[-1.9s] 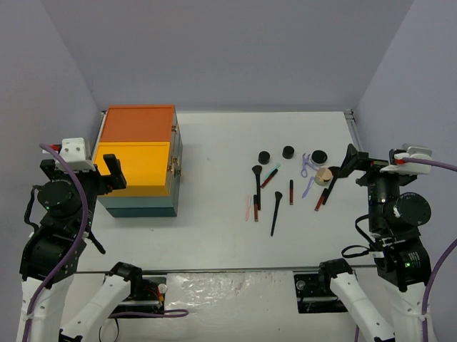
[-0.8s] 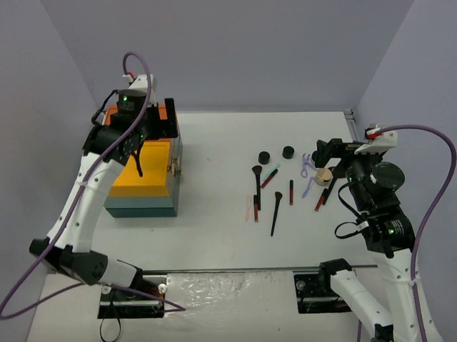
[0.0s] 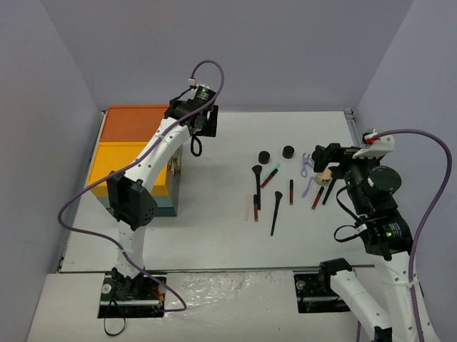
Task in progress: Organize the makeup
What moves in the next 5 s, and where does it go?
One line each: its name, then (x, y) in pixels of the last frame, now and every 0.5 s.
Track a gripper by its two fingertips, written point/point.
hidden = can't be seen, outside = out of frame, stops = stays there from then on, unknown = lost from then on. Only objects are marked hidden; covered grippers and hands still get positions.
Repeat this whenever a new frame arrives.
clear drawer of the orange box: (157, 130) (157, 130) (158, 130) (162, 130) (167, 130) (168, 130) (181, 130) (191, 130) stops
red lip gloss with black cap: (318, 198) (314, 196) (311, 195) stops
robot's left gripper: (179, 130)/(206, 133) (176, 129)/(202, 131) (178, 130)/(203, 133) (195, 126)/(222, 130) (185, 119)/(212, 122) (186, 127)/(213, 129) (202, 131)/(228, 132) (210, 131)/(236, 131) (204, 120)/(231, 122) (164, 128)/(196, 131) (124, 165)/(158, 166)
robot's right gripper: (317, 146)/(350, 146) (316, 147)/(349, 147) (317, 148)/(351, 148) (318, 148)/(351, 149) (317, 149)/(351, 149) (317, 149)/(350, 149) (316, 150)/(349, 149) (315, 151)/(348, 150) (315, 153)/(348, 153) (304, 166)/(330, 172) (295, 182)/(309, 187)

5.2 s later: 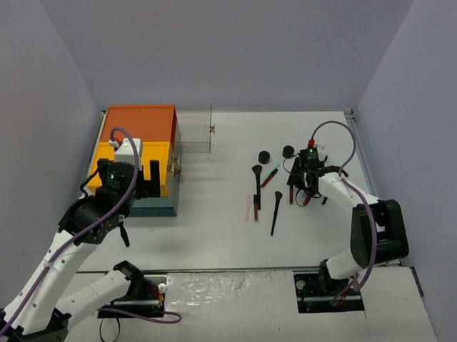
red lip gloss with black cap: (291, 192) (290, 189) (274, 166) (215, 109) (197, 125) (201, 128) stops
red lip gloss with black cap: (309, 194) (309, 194) (309, 194) (309, 194) hidden (309, 194) (309, 194) (309, 194) (309, 194) hidden (205, 98)
robot's left gripper: (121, 176)/(154, 177) (116, 189)/(148, 188) (122, 184)/(154, 184) (131, 176)/(163, 177) (128, 183)/(160, 182) (130, 182)/(162, 182) (138, 182)/(169, 182) (139, 183)/(169, 184) (137, 184)/(168, 184) (139, 183)/(169, 183) (129, 185)/(161, 185)
robot's right gripper: (292, 183)/(304, 187) (290, 185)/(294, 186) (275, 148)/(278, 149) (205, 92)/(208, 92) (187, 110)/(198, 108) (246, 127)/(263, 128) (306, 188)/(319, 196) (304, 197)/(314, 203) (308, 199)/(311, 201) (291, 164)/(294, 165) (205, 106)/(208, 106)

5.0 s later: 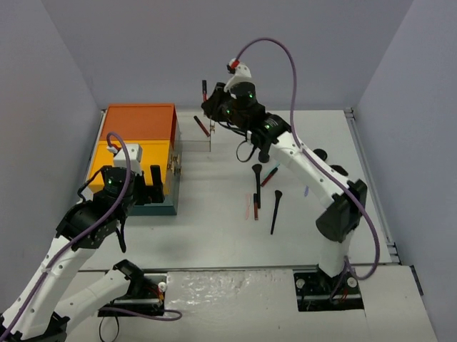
red lip gloss with black cap: (205, 98) (182, 131) (186, 132) (198, 129) stops
red lip gloss with black cap: (269, 178) (269, 178) (269, 178) (269, 178) hidden hidden (246, 122) (204, 110) (193, 132) (197, 131) (197, 131)
robot's left gripper: (129, 185)/(161, 185) (115, 193)/(148, 191) (124, 187)/(156, 186) (129, 186)/(161, 185) (127, 186)/(159, 185) (130, 186)/(162, 185) (130, 186)/(162, 185) (124, 189)/(156, 188) (124, 189)/(156, 188) (134, 185)/(165, 184) (137, 183)/(168, 183)
robot's right gripper: (205, 106)/(208, 106) (188, 120)/(202, 119) (259, 147)/(274, 150) (266, 178)/(276, 182) (266, 179)/(272, 182) (276, 188)/(278, 189) (242, 123)/(246, 123) (193, 119)/(199, 118) (209, 132)/(222, 130) (258, 204)/(268, 204) (254, 215)/(263, 216)

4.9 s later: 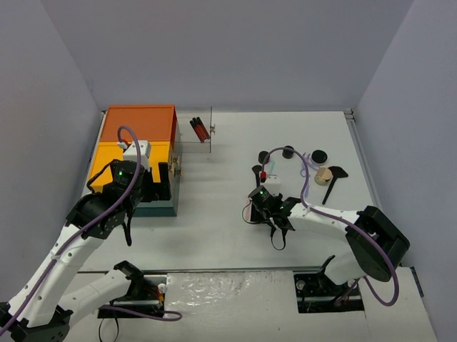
clear drawer of the orange box: (193, 130) (193, 130) (193, 130) (193, 130) (193, 130) (193, 130) (191, 130) (179, 130) (165, 130) (157, 130) (157, 130)
red lip gloss with black cap: (203, 128) (203, 128) (203, 128) (203, 128) (203, 128) (203, 128) (201, 128) (189, 128) (176, 128) hidden hidden
red lip gloss with black cap: (199, 128) (199, 128) (199, 128) (199, 128) (199, 128) (199, 128) (198, 128) (186, 129) (174, 129) hidden hidden
red lip gloss with black cap: (197, 131) (197, 131) (197, 131) (197, 131) (197, 131) (197, 131) (196, 131) (184, 131) (171, 131) hidden hidden
red lip gloss with black cap: hidden hidden (242, 172) (201, 112) (180, 135) (181, 135) (186, 134) hidden hidden hidden hidden
robot's left gripper: (138, 183)/(168, 183) (135, 183)/(166, 183) (137, 183)/(168, 183) (131, 178)/(163, 178) (130, 176)/(162, 176) (112, 133)/(143, 125) (85, 121)/(112, 110) (103, 128)/(127, 118) stops
robot's right gripper: (255, 215)/(264, 215) (256, 214)/(259, 214) (245, 177)/(248, 177) (188, 115)/(192, 114) (195, 121)/(213, 120) (234, 113)/(260, 113) (227, 128)/(250, 126) (211, 130)/(234, 126) (187, 131)/(209, 125) (172, 132)/(192, 126) (173, 131)/(193, 126)

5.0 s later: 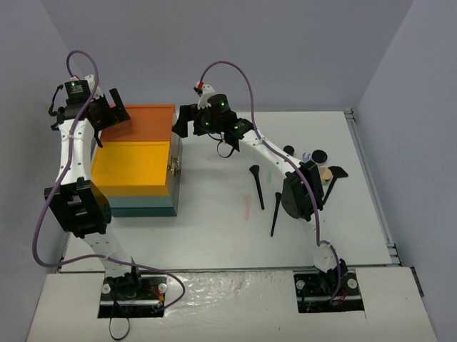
clear drawer of the yellow box: (151, 169) (151, 169) (151, 169) (151, 169) (151, 169) (156, 169) (173, 169) (182, 169) (188, 169) stops
robot's left gripper: (107, 127)/(130, 117) (107, 115)/(136, 109) (115, 151)/(146, 147) (112, 160)/(144, 157) (114, 163)/(146, 160) (116, 164)/(147, 162) (117, 164)/(149, 162) (118, 163)/(149, 161) (118, 159)/(149, 157) (115, 161)/(147, 158) (106, 173)/(139, 169)
robot's right gripper: (172, 131)/(192, 126) (181, 135)/(199, 130) (174, 172)/(186, 169) (172, 168)/(185, 165) (170, 169)/(182, 166) (179, 168)/(193, 166) (198, 167)/(212, 166) (207, 167)/(222, 166) (218, 166)/(241, 163) (238, 192)/(256, 192) (242, 201)/(256, 200)

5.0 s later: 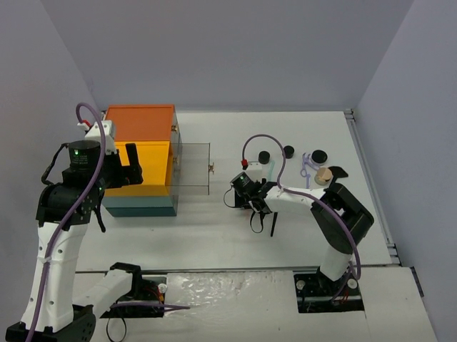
pink eyebrow razor: (248, 207) (249, 207) (225, 138) (193, 153) (190, 173) stops
mint green eyebrow razor: (271, 171) (271, 171) (271, 171) (271, 171) hidden (271, 171) (271, 171) (271, 163) (250, 147) (195, 144) (199, 162)
robot's right gripper: (242, 201)/(256, 201) (248, 198)/(251, 198) (224, 129)/(227, 128) (183, 147)/(191, 144) (224, 142)/(251, 138) (268, 160)/(291, 164) (267, 171)/(278, 173) (274, 165)/(277, 166) (245, 123)/(248, 123) (186, 143)/(188, 141) (219, 145)/(237, 138)

